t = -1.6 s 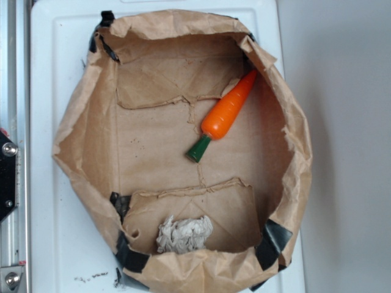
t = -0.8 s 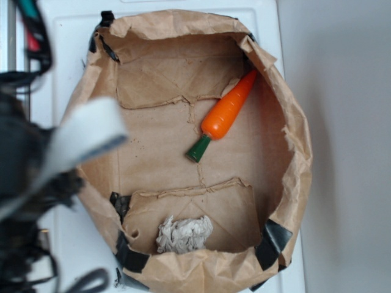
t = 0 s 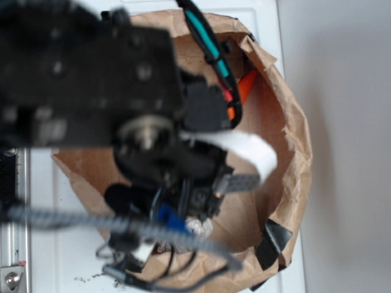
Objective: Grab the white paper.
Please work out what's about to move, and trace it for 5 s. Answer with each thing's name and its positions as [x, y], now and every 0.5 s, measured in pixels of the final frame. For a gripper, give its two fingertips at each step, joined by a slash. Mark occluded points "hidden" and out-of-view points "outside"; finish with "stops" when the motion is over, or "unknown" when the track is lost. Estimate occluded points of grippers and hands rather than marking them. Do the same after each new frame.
black robot gripper: [137, 235]/[202, 183] [144, 229]/[215, 183] [150, 223]/[229, 183] [158, 203]/[244, 175] [159, 199]/[247, 187] [152, 210]/[239, 208] [146, 217]/[233, 215] [140, 223]/[226, 221] [141, 227]/[226, 226] [149, 235]/[233, 236] [158, 236]/[235, 240]

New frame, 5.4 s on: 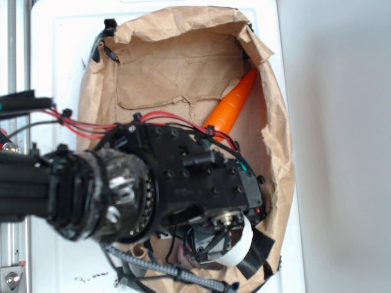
crumpled white paper: [194, 253] [193, 260] [193, 264] [192, 264] [189, 262] [188, 260] [186, 256] [185, 254] [183, 255] [182, 259] [207, 189]
black robot gripper: [164, 237]/[235, 244] [162, 244]/[234, 249] [165, 249]/[231, 256] [169, 252]/[223, 257] [172, 256]/[212, 260] [170, 254]/[209, 258] [167, 250]/[206, 254] [167, 249]/[205, 253] [166, 249]/[204, 253] [165, 252]/[200, 254] [187, 186]/[225, 179]

